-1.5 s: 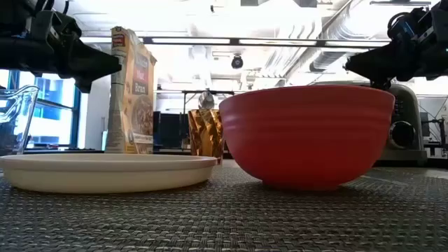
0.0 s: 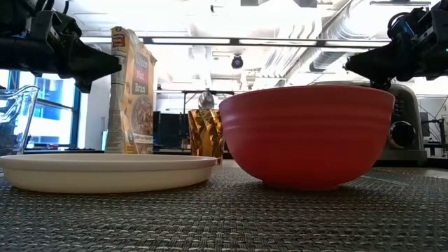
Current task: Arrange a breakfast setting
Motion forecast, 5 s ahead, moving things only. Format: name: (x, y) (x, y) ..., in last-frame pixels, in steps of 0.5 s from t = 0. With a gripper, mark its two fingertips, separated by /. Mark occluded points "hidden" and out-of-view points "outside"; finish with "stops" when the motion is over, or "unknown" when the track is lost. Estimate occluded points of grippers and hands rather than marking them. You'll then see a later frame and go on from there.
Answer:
robot's left gripper: (121, 67)/(119, 61) (121, 67)/(119, 61) (121, 67)/(119, 61) (119, 66)/(117, 57) (113, 44)/(108, 34) (113, 46)/(109, 34) (114, 49)/(110, 38) (114, 51)/(111, 40) (114, 51)/(111, 40) (112, 54)/(109, 43) outside

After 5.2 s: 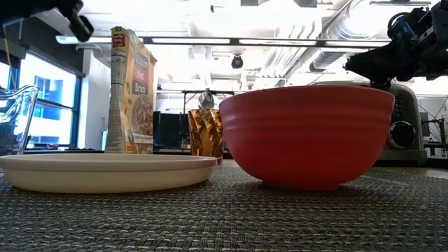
robot's left gripper: outside outside outside (208, 3)/(208, 0) (215, 33)/(215, 32) (215, 52)/(216, 52) (216, 73)/(217, 73) (213, 76)/(216, 76) (210, 82)/(214, 81) (208, 92)/(212, 92) (206, 101)/(211, 100)

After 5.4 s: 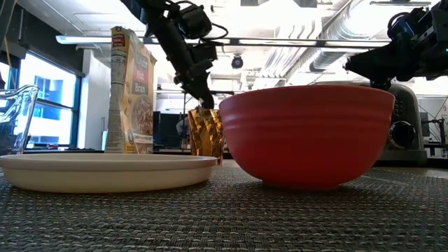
metal spoon with wooden handle: (206, 126) (206, 126) (207, 125) (207, 125) (204, 119) (202, 102) (204, 76) (208, 47) (211, 18) (221, 8) (230, 0)
robot's left gripper: (206, 102)/(210, 102) (208, 102)/(209, 102) (208, 102)/(208, 102) (208, 101)/(208, 101) (208, 98)/(208, 98) (205, 78)/(205, 78) (203, 52)/(203, 52) (196, 22)/(196, 22) outside outside outside

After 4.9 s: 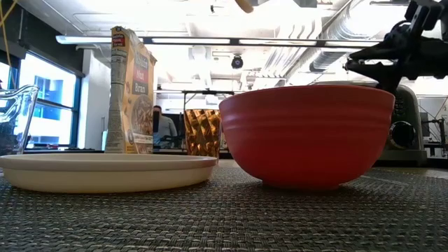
metal spoon with wooden handle: (228, 0) (237, 1) (247, 1) (253, 2) (255, 3) (258, 1) (260, 0) (268, 0) (271, 0) (278, 0) (283, 0)
robot's right gripper: (348, 58)/(346, 67) (351, 25)/(347, 36) outside outside outside/(293, 11) (266, 2)/(266, 22) outside outside outside outside outside

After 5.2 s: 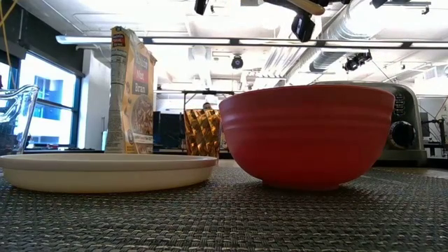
metal spoon with wooden handle: (283, 0) (283, 0) (281, 0) (279, 0) (294, 0) (319, 0) (345, 0) (366, 1) (377, 13) (384, 48) (389, 59)
robot's right gripper: outside outside outside outside outside outside outside outside (337, 23)/(337, 23) (340, 62)/(340, 62) (344, 66)/(344, 66)

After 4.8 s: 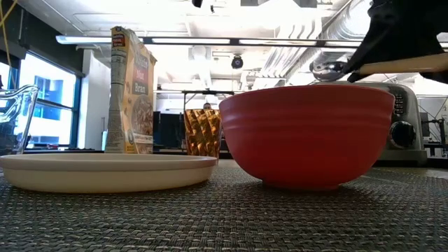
metal spoon with wooden handle: (386, 67) (392, 48) (391, 43) hidden hidden (406, 0) (402, 0) (399, 34) (393, 35) (385, 36) (379, 43)
robot's right gripper: (342, 76)/(342, 76) (353, 53)/(354, 53) (361, 43)/(361, 43) outside outside outside outside (369, 25)/(369, 25) (358, 39)/(358, 39) (345, 41)/(345, 41) (346, 69)/(346, 69)

